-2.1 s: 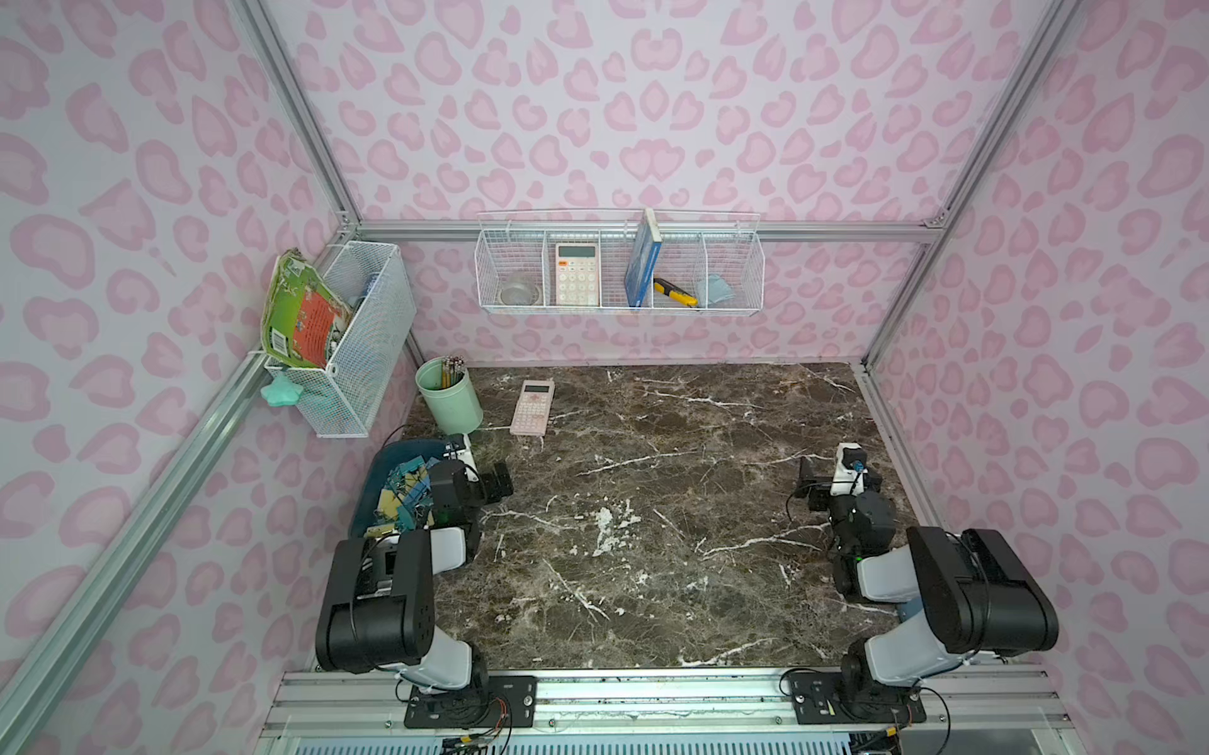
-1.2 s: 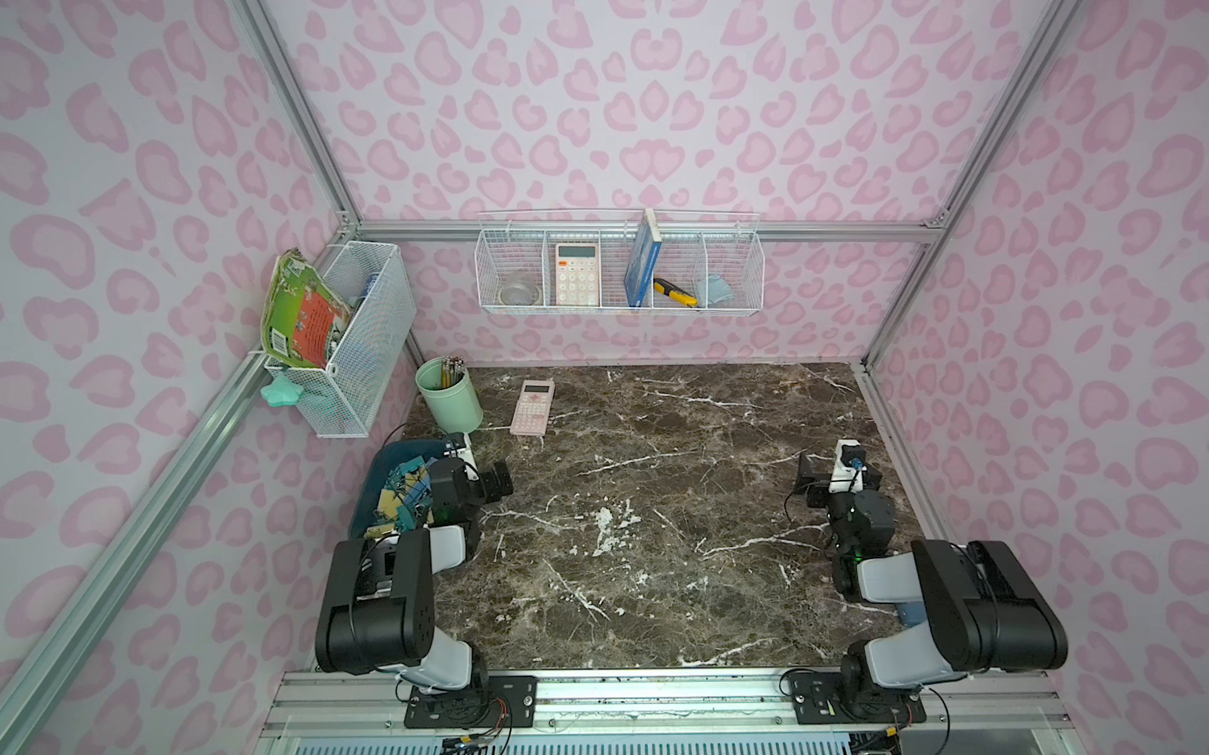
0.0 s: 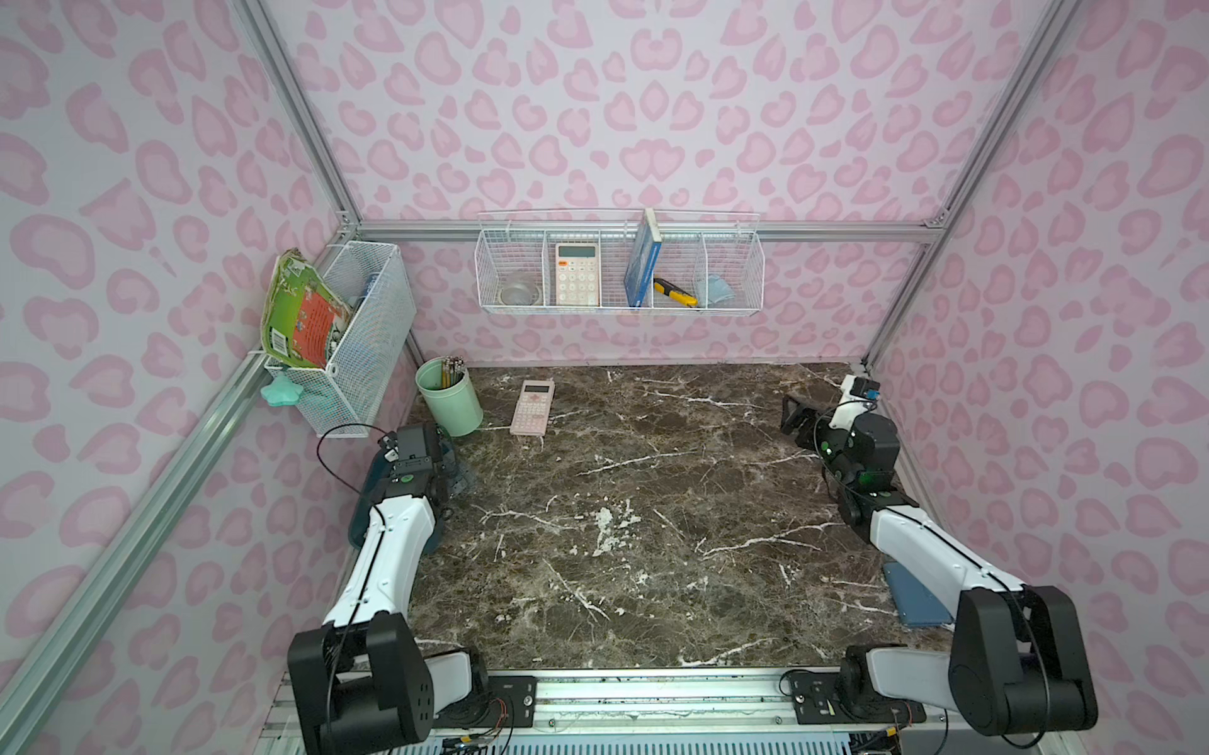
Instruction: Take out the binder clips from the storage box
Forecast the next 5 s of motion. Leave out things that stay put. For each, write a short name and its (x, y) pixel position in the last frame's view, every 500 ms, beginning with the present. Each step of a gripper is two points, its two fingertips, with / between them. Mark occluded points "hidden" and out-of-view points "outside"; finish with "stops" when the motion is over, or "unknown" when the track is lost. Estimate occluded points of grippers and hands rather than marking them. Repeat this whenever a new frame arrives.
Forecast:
dark teal storage box: (402, 495) (405, 496) (421, 502) (496, 504) (588, 489) (638, 476) stops
yellow binder clip: hidden hidden hidden (523, 536) (570, 523) (620, 510) stops
teal binder clip: hidden hidden hidden (540, 534) (588, 522) (637, 510) stops
robot's left gripper: (414, 502)/(453, 470) (423, 501)/(453, 478) (457, 491)/(463, 487) (525, 486)/(528, 484) (651, 468)/(654, 467) (685, 471)/(688, 470) (688, 463)/(711, 458) (641, 456)/(655, 454) (641, 456)/(653, 454) (642, 457)/(643, 457) (624, 436)/(624, 436)
robot's right gripper: (785, 397)/(825, 409) (741, 417)/(784, 420) (737, 421)/(780, 424) (739, 430)/(782, 432) (765, 450)/(811, 457) (771, 460)/(817, 468) (754, 460)/(799, 465) (716, 461)/(760, 458) (713, 462)/(757, 458) (713, 463)/(757, 459) (703, 462)/(746, 457)

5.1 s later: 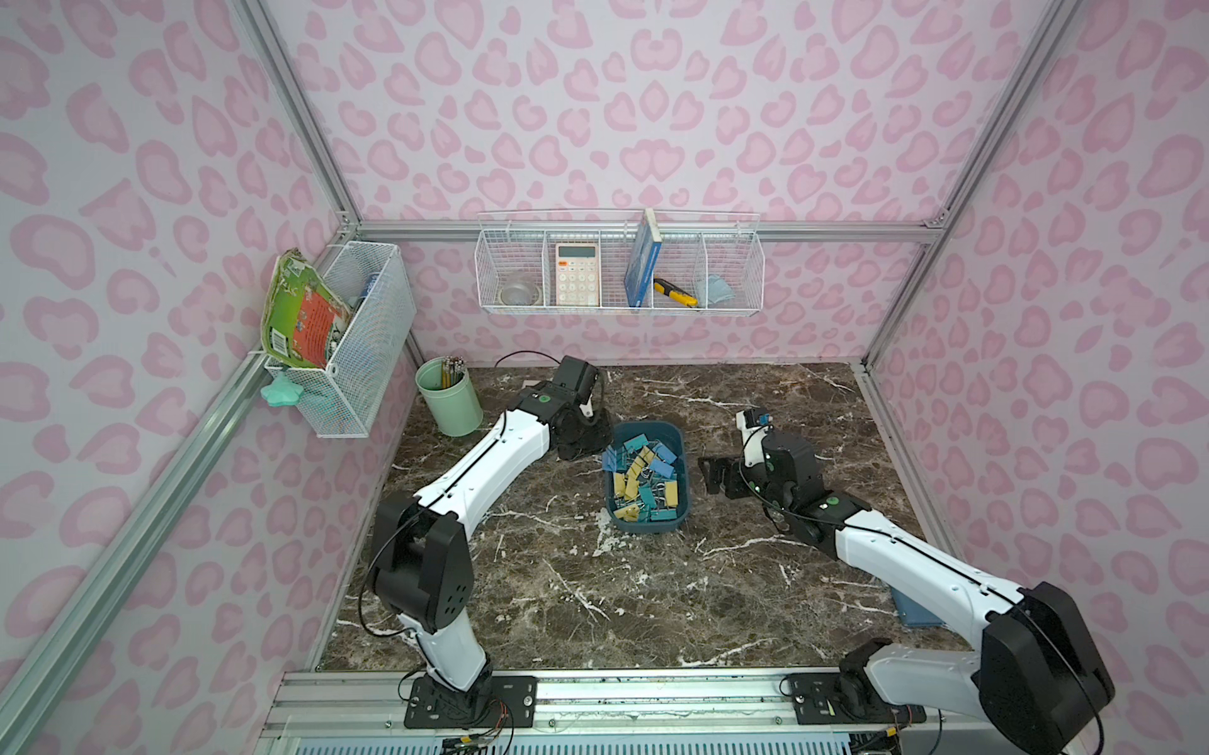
blue binder clip: (610, 459) (592, 465) (574, 471) (555, 478) stops
teal binder clip: (635, 444) (634, 444) (633, 445) (633, 445) hidden hidden hidden (718, 447) (717, 461) stops
robot's left gripper: (606, 440)/(607, 440) (552, 468)/(553, 467) (549, 460)/(557, 454) (525, 475)/(557, 450) (508, 486)/(543, 457) (492, 491)/(529, 461) (492, 482)/(530, 452) (505, 474)/(542, 445) (515, 470)/(551, 442) (530, 469)/(565, 445) (575, 455)/(597, 441)
robot's right gripper: (699, 460)/(742, 455) (676, 456)/(719, 447) (648, 465)/(685, 452) (636, 442)/(651, 440) (626, 441)/(636, 441) (624, 443)/(626, 443) (636, 422)/(637, 422) (729, 439)/(730, 439) (726, 457)/(727, 457) (722, 447)/(729, 450) (704, 430)/(734, 435)

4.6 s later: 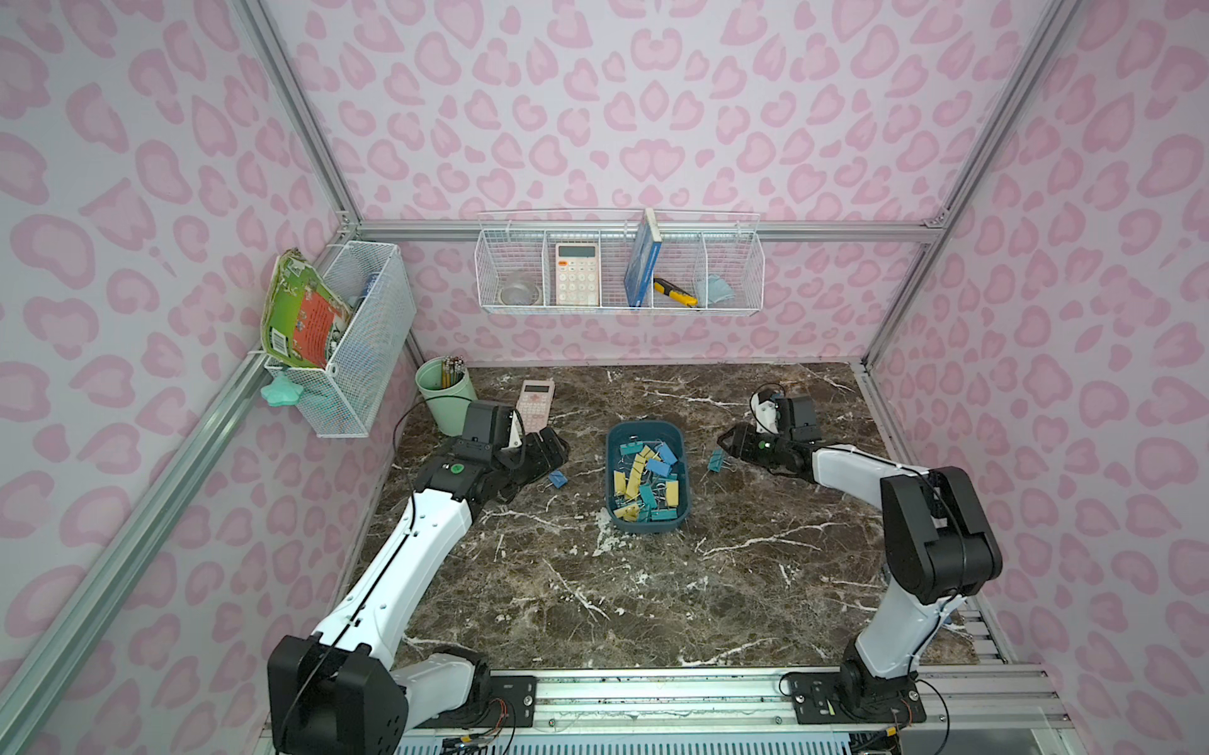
teal binder clip: (631, 449) (631, 449) (631, 449) (631, 449) (631, 449) (629, 466) (625, 492) (625, 493) (625, 493) hidden hidden
robot's left gripper: (535, 468)/(569, 445) (587, 450)/(602, 439) (624, 439)/(633, 425) (631, 440)/(638, 428) (633, 433)/(633, 432) (623, 433)/(624, 432) (579, 457)/(579, 457) (614, 471)/(621, 467) (614, 479)/(642, 475) (615, 479)/(644, 481) (616, 486)/(636, 488)
robot's right gripper: (718, 440)/(735, 446) (700, 429)/(736, 433) (717, 446)/(761, 448) (725, 450)/(770, 451) (723, 453)/(767, 454) (712, 454)/(755, 454) (691, 452)/(733, 449) (688, 453)/(730, 449) (696, 458)/(738, 455) stops

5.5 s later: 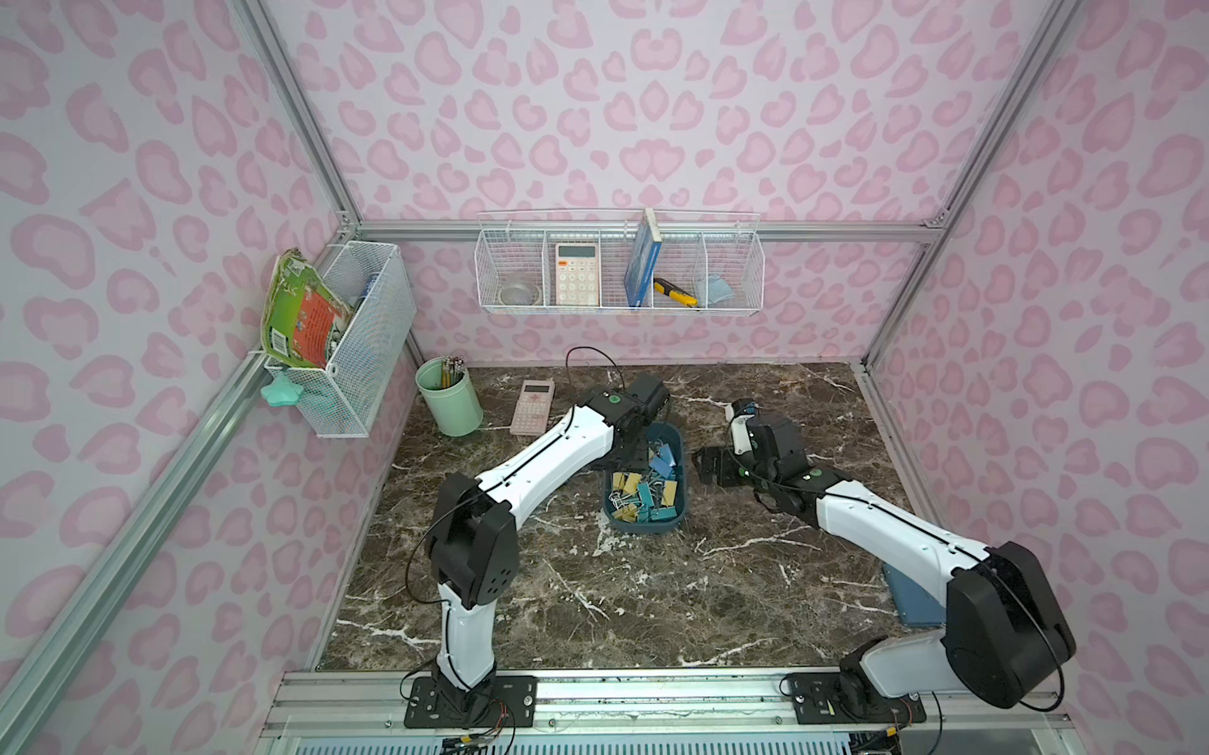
yellow binder clip: hidden (635, 462) (635, 462) (635, 466) (636, 468) (638, 468) hidden hidden (744, 500) stops
robot's left gripper: (609, 459)/(633, 459) (537, 502)/(561, 496) (540, 503)/(566, 497) (528, 489)/(566, 476) (513, 485)/(561, 466) (510, 487)/(558, 467) (516, 481)/(564, 461) (532, 470)/(578, 450) (539, 466)/(584, 447) (534, 472)/(580, 452) (535, 479)/(579, 459)
robot's right gripper: (693, 457)/(735, 454) (655, 457)/(696, 447) (634, 462)/(670, 451) (617, 445)/(642, 438) (611, 450)/(630, 445) (629, 448)/(631, 448) (652, 423)/(654, 423) (731, 477)/(732, 476) (728, 484)/(739, 483) (675, 455)/(694, 451) (651, 433)/(667, 429)

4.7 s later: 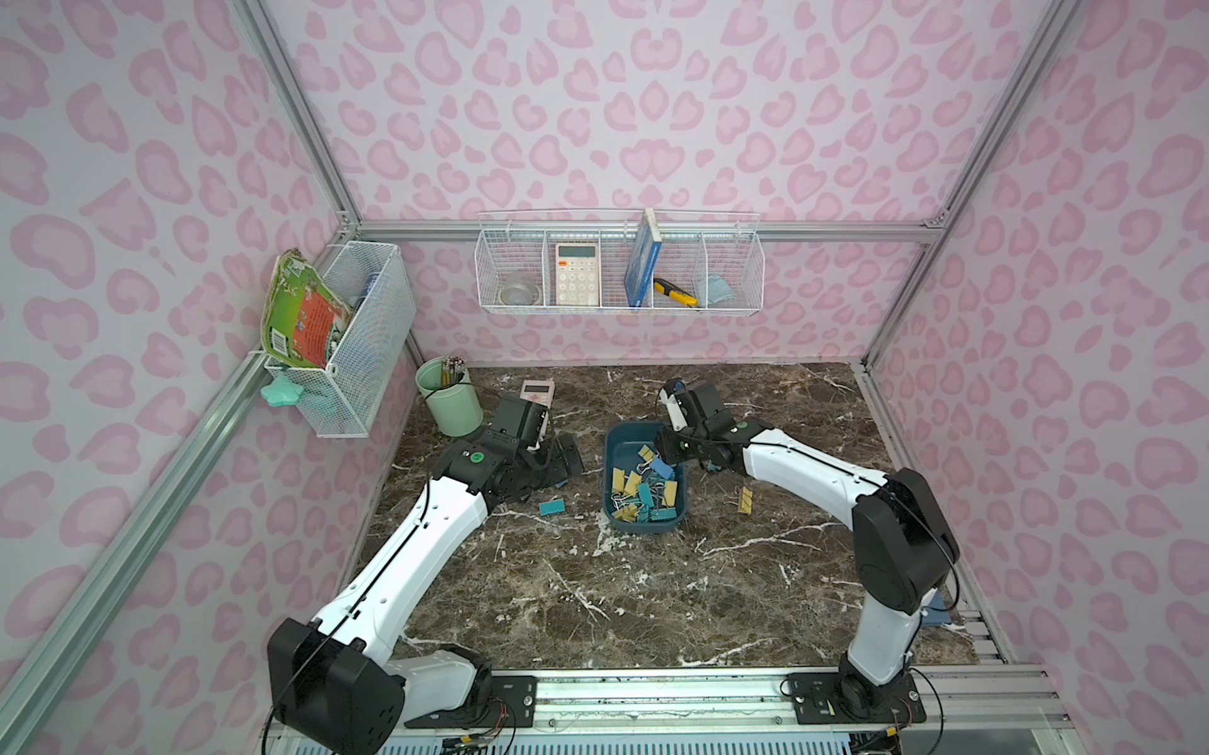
yellow binder clip: (646, 455) (646, 455) (644, 455) (676, 447) (708, 438) (728, 433) (722, 436) hidden hidden hidden hidden
robot's left gripper: (535, 475)/(580, 455) (533, 480)/(578, 460) (531, 481)/(576, 461) (533, 481)/(579, 462) (566, 472)/(610, 458) (579, 472)/(624, 459) (603, 480)/(632, 472) (621, 486)/(635, 485) (625, 499)/(635, 500) (629, 500)/(630, 500) (603, 482)/(604, 482)
robot's right gripper: (656, 442)/(673, 437) (649, 438)/(665, 435) (653, 440)/(655, 439) (657, 423)/(658, 423) (726, 416)/(727, 416) (736, 420)/(737, 420) (727, 407)/(744, 412) (704, 431)/(742, 435) (708, 435)/(747, 440) (706, 436)/(745, 441) (680, 434)/(719, 435)

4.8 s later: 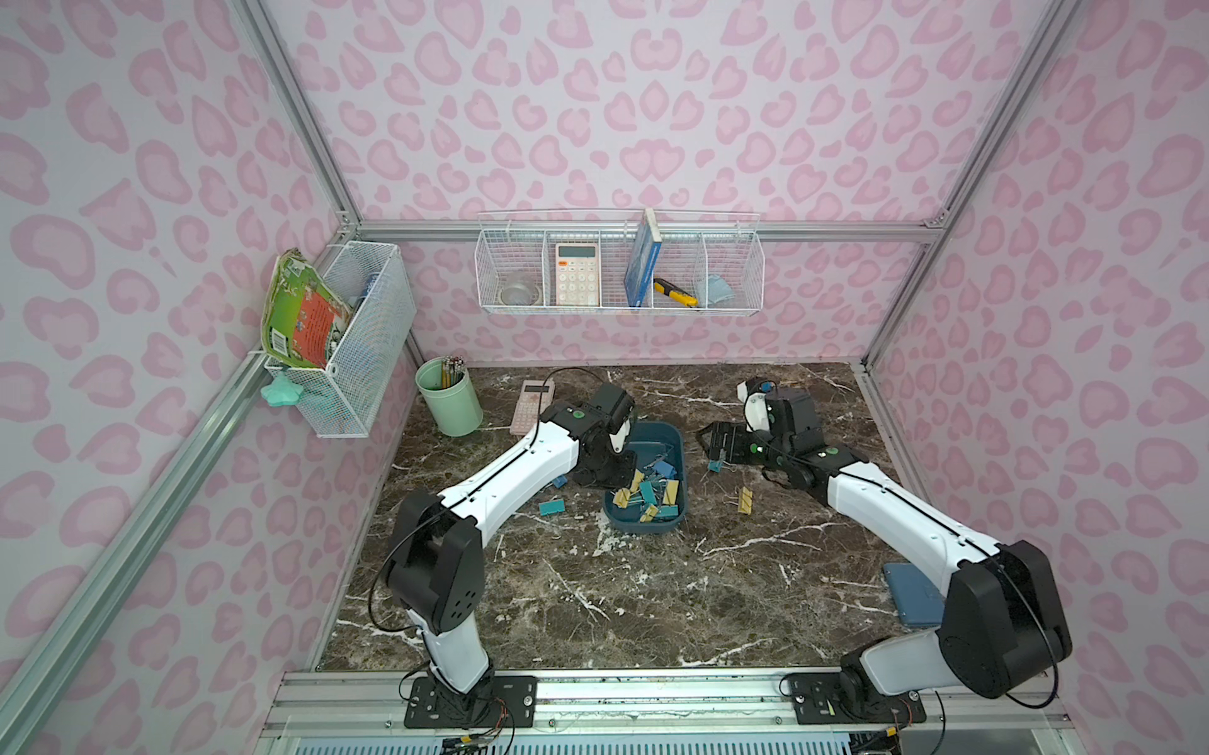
yellow binder clip: (622, 496) (585, 534) (556, 564) stops
teal binder clip: (637, 504) (634, 503) (631, 502) (631, 502) (631, 502) hidden hidden (624, 496) (625, 495) (649, 463) (709, 458)
robot's left gripper: (623, 482)/(624, 482) (560, 505)/(561, 505) (553, 554)/(554, 553) (540, 552)/(567, 538) (535, 532)/(569, 515) (534, 533)/(568, 516) (532, 532)/(566, 515) (532, 532)/(566, 515) (532, 526)/(567, 509) (531, 508)/(577, 485) (541, 498)/(587, 477)
robot's right gripper: (697, 435)/(736, 438) (655, 439)/(693, 435) (636, 456)/(675, 448) (639, 499)/(666, 489) (643, 506)/(665, 500) (633, 507)/(643, 504) (621, 474)/(627, 472) (632, 497)/(640, 495) (630, 494)/(633, 494) (647, 452)/(648, 451) (740, 442)/(742, 442)

